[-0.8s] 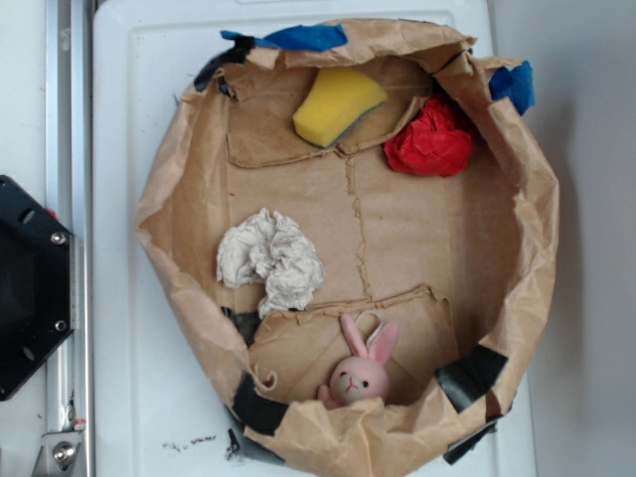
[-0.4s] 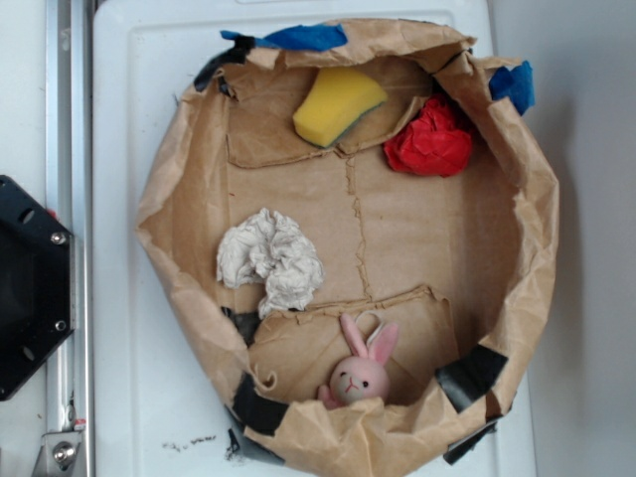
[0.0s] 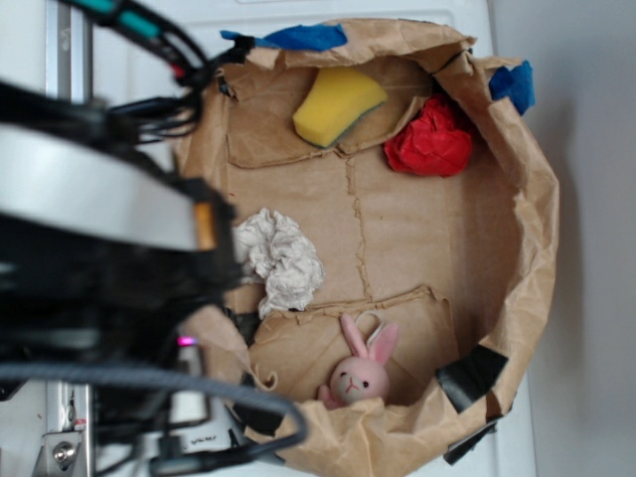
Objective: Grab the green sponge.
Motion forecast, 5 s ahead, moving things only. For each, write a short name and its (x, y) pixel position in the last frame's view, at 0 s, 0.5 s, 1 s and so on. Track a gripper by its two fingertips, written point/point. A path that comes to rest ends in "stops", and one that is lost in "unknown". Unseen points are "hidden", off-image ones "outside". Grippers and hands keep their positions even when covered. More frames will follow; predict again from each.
robot's right gripper: (172, 195)/(192, 336) (274, 149)/(317, 257) (292, 110)/(343, 201) (285, 73)/(346, 156) (281, 70)/(351, 139) (295, 81)/(364, 145) (304, 93)/(369, 160) (307, 104)/(373, 171) (313, 110)/(384, 175) (333, 133)/(407, 197) (343, 138)/(415, 203)

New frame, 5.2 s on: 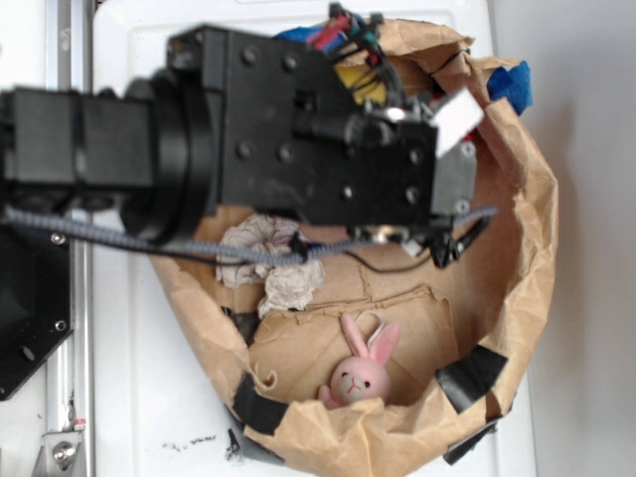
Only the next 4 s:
yellow and green sponge: (339, 105) hidden (339, 105) (339, 105) (338, 105) (336, 105) (331, 107) (325, 110) (301, 152)
red crumpled paper: (430, 140) (430, 140) (430, 140) (430, 140) (430, 140) (430, 140) (431, 143) (432, 146) (434, 172)
robot's right gripper: (337, 121)/(407, 185) (330, 73)/(402, 133) (327, 52)/(397, 113) (315, 47)/(380, 109) (294, 51)/(358, 113) (294, 54)/(355, 116) (302, 66)/(357, 122) (310, 80)/(346, 115) (303, 111)/(334, 150)

